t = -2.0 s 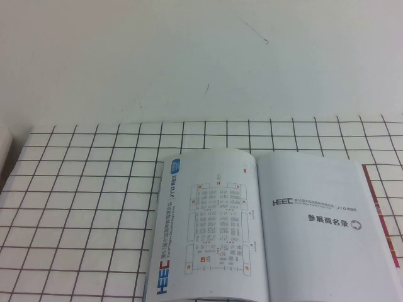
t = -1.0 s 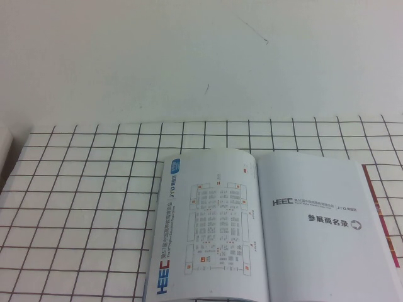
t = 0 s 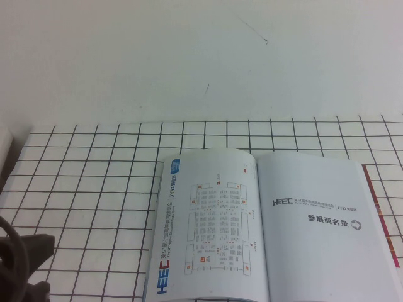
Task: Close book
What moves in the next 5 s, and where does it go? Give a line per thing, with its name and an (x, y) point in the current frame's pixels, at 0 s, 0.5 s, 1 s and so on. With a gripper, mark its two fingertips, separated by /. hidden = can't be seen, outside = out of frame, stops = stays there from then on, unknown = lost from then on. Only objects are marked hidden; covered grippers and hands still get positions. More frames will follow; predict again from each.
white exhibition catalogue book: (268, 228) (268, 228) (268, 228) (268, 228) (268, 228) (273, 223) (283, 217) (291, 214) (306, 218) (326, 228) (329, 232)
left gripper: (54, 239)/(53, 249) (96, 233)/(96, 244) (118, 230)/(118, 240) (110, 220)/(110, 231) (115, 221)/(115, 233) (118, 222)/(118, 234) (146, 218)/(146, 228) (187, 203)/(187, 212) (224, 183)/(224, 194) (252, 171)/(252, 182) (197, 178)/(196, 188)
right gripper: outside (368, 231)/(371, 244) (298, 217)/(302, 228) (295, 210)/(300, 221) (270, 216)/(277, 227) (265, 223)/(272, 233) (266, 229)/(273, 238) (266, 229)/(273, 238) (274, 206)/(281, 215) (331, 111)/(337, 124) outside

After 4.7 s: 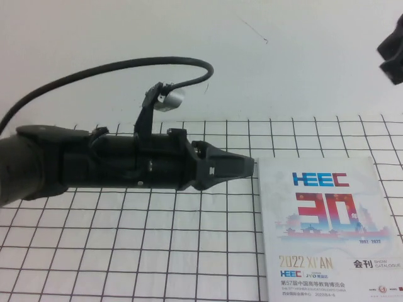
left gripper: (253, 162)/(253, 172) (159, 188)/(158, 198) (81, 230)/(80, 238) (68, 240)/(67, 248) (55, 250)/(55, 258) (27, 274)/(27, 281) outside outside outside outside outside

